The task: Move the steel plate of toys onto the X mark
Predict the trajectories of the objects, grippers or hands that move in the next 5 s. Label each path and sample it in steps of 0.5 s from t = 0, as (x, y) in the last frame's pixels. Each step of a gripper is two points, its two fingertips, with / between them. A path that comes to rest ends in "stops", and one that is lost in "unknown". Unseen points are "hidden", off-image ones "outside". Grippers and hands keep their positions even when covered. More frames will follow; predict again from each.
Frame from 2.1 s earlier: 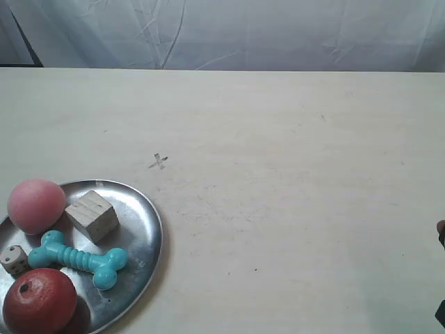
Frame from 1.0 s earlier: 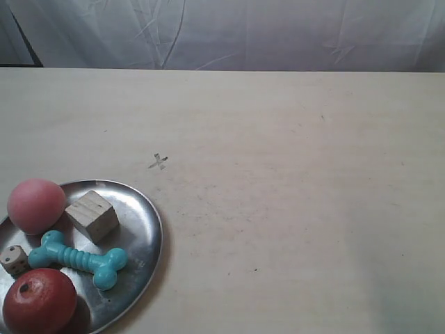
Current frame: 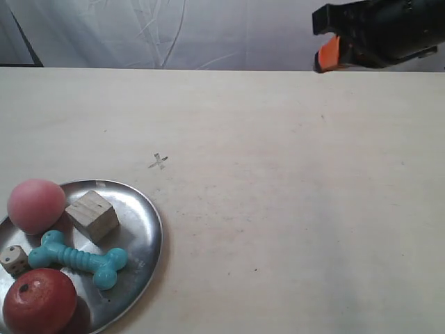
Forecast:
small wooden die: (14, 260) (14, 260) (14, 260) (14, 260) (14, 260) (14, 258) (15, 256) (16, 255) (19, 251) stops
robot's left gripper: outside outside outside outside outside outside outside/(0, 267) outside/(2, 266) outside/(11, 271) stops
robot's right gripper: (328, 76)/(328, 76) (286, 149)/(286, 149) (225, 177)/(254, 170) (211, 222)/(241, 218) (195, 234)/(226, 228) (193, 243)/(223, 237) (190, 238)/(220, 232) (189, 237)/(219, 231) (180, 256)/(209, 251) (161, 260)/(190, 260) (127, 268)/(159, 267)

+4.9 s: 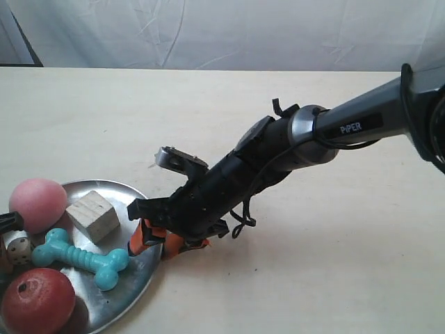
round steel plate: (73, 260) (58, 258) (63, 252) (68, 246) (80, 228) (120, 167) (151, 158) (160, 169) (160, 162) (159, 168) (159, 170)
pink ball: (38, 205) (26, 205) (30, 197) (35, 189) (47, 173) (88, 121) (128, 115) (141, 124) (156, 114) (161, 114) (161, 114)
wooden cube: (92, 216) (81, 214) (85, 208) (89, 203) (99, 187) (138, 132) (171, 127) (179, 138) (185, 137) (182, 139) (181, 140)
turquoise toy bone: (81, 259) (77, 253) (81, 247) (84, 241) (95, 225) (135, 166) (167, 157) (176, 167) (176, 162) stops
red toy apple: (38, 301) (29, 299) (32, 293) (35, 286) (47, 268) (96, 201) (133, 184) (142, 193) (147, 167) (141, 171) (149, 173)
small wooden die: (19, 251) (15, 248) (19, 240) (23, 232) (35, 214) (83, 157) (119, 149) (129, 160) (132, 141) (142, 139) (145, 140)
robot's left gripper: outside/(11, 268) outside/(10, 269) outside outside outside (35, 175)/(43, 174) (96, 168)/(102, 168) (93, 177)/(106, 178) (86, 156)/(118, 159) (76, 151)/(108, 157) (33, 68)/(45, 71)
robot's right gripper: (133, 268)/(164, 267) (127, 262)/(145, 262) (138, 257)/(140, 257) (137, 258)/(138, 259) (146, 250)/(147, 251) (176, 182)/(177, 182) (222, 181)/(225, 182) (227, 186)/(231, 187) (214, 187)/(234, 191) (219, 179)/(239, 185) (283, 115)/(289, 114)

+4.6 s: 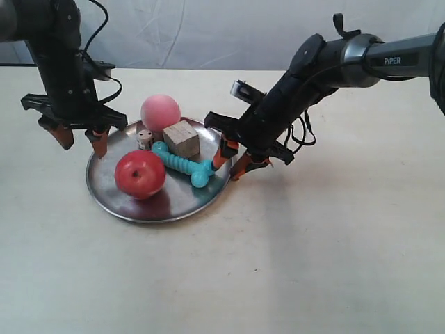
red toy apple: (140, 174) (151, 173) (163, 172) (169, 178) (172, 181) (171, 178) stops
robot's left gripper: (69, 148)/(102, 156) (23, 41)/(25, 42) outside outside outside outside outside outside outside outside outside
robot's right gripper: (219, 180)/(239, 185) (301, 88)/(302, 88) (384, 102)/(385, 102) (409, 172)/(410, 172) outside outside stops

